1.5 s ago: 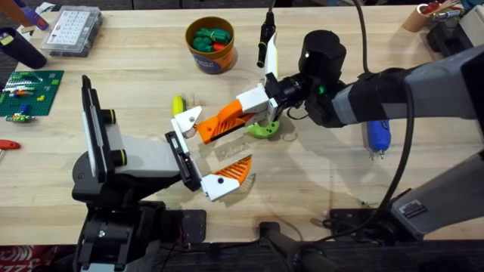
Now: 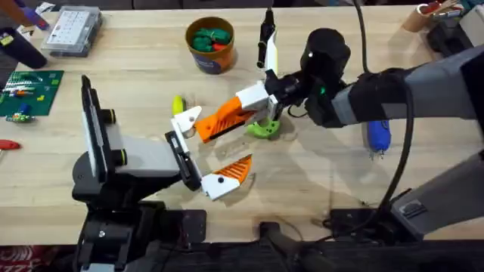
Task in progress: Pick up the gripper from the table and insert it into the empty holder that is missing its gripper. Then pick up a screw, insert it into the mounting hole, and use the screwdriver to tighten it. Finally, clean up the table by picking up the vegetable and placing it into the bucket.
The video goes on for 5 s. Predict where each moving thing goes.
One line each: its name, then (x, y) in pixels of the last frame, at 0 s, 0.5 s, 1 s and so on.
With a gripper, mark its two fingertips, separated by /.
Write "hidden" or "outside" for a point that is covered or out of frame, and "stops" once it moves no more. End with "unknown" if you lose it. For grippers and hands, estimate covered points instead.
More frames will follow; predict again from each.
orange gripper finger: (216, 128) (214, 124) (210, 124) (207, 122) (205, 121) (203, 119) (203, 119) (208, 124) (208, 124) (213, 122) (220, 121)
robot's right gripper: (220, 118)/(220, 118) (218, 114)/(218, 114) (212, 115)/(212, 115) (209, 115)/(209, 115) (204, 115)/(204, 115) (201, 114)/(201, 114) (201, 114)/(201, 114) (187, 116)/(199, 134) (186, 116)/(200, 136) (213, 90)/(224, 115) (219, 97)/(229, 117)

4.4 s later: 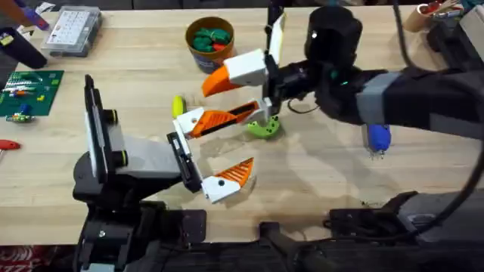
orange gripper finger: (212, 122) (220, 121) (219, 120) (212, 120) (206, 121) stops
robot's right gripper: (206, 91)/(217, 116) (219, 96)/(229, 117) (222, 103)/(227, 113) (224, 109)/(224, 109) (215, 114)/(215, 114) (212, 115)/(212, 115) (209, 112)/(209, 112) (207, 109)/(207, 109) (206, 109)/(206, 109) (198, 105)/(207, 122) (198, 105)/(207, 122)

